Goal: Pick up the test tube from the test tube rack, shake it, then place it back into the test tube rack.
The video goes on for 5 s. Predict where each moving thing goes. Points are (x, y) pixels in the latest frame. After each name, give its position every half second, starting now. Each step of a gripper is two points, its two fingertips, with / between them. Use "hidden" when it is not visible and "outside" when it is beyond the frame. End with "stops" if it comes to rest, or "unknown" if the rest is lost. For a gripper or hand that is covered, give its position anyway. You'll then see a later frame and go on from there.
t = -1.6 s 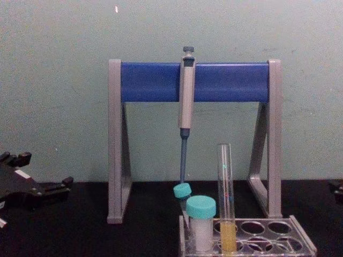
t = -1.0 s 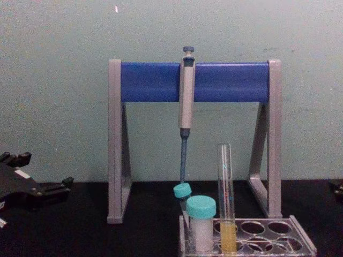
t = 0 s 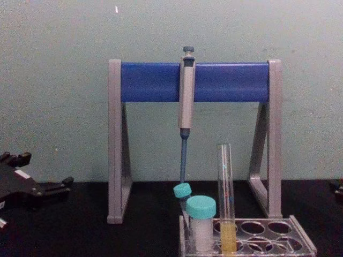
robot's right gripper: (333, 184)/outside (333, 184)/outside (334, 184)/outside (330, 194)/outside (290, 211)/(324, 190) (242, 198)/(272, 180) (209, 186)/(239, 171) (201, 189)/(231, 175) (202, 189)/(231, 175) (207, 185)/(225, 177) (214, 183)/(221, 179)

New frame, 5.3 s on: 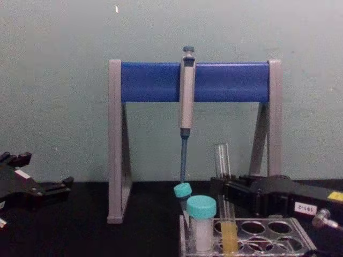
glass test tube with yellow liquid: (227, 214) (228, 209) (231, 184) (237, 146) (239, 126) (263, 128) (252, 141) (241, 126) (243, 128) (248, 137) (251, 140)
robot's right gripper: (214, 183)/(221, 179) (215, 178)/(222, 174) (220, 158)/(227, 154) (228, 111)/(235, 108) (230, 94)/(238, 92) (253, 95)/(262, 92) (248, 109)/(256, 107) (228, 93)/(236, 91) (251, 89)/(259, 87) (274, 102)/(282, 100) (237, 104)/(244, 102)

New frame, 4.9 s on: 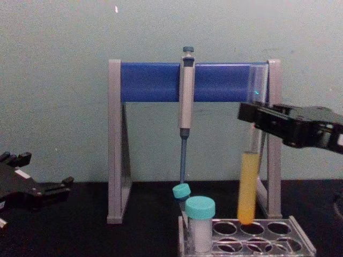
glass test tube with yellow liquid: (252, 144) (247, 124) (261, 126) (280, 134) (259, 132) (239, 128) (252, 124) (253, 124) (251, 127) (247, 133) (240, 156)
robot's right gripper: (242, 108)/(249, 105) (235, 89)/(243, 87) (251, 89)/(259, 87) (276, 99)/(284, 97) (239, 108)/(248, 106) (230, 95)/(238, 93) (244, 93)/(252, 91) (246, 92)/(254, 90) (245, 91)/(253, 90) (237, 99)/(245, 97) (229, 120)/(237, 117)

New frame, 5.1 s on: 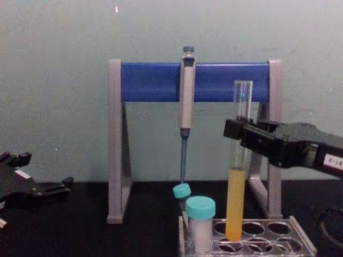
glass test tube with yellow liquid: (238, 161) (235, 171) (232, 185) (231, 200) (228, 206) (226, 211) (224, 215) stops
robot's right gripper: (228, 126)/(236, 123) (224, 138)/(232, 135) (221, 152)/(229, 149) (220, 169)/(228, 165) (219, 183)/(227, 179) (219, 184)/(227, 180) (212, 187)/(230, 177) (205, 191)/(238, 174) (206, 174)/(239, 157) (275, 92)/(317, 82) (312, 161)/outside

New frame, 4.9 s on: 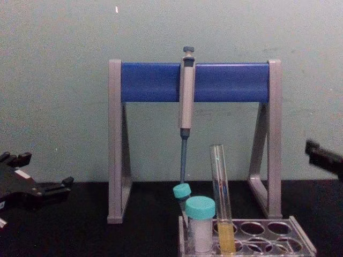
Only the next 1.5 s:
robot's right gripper: (310, 144)/outside (310, 211)/outside (307, 225)/outside (306, 224)/outside

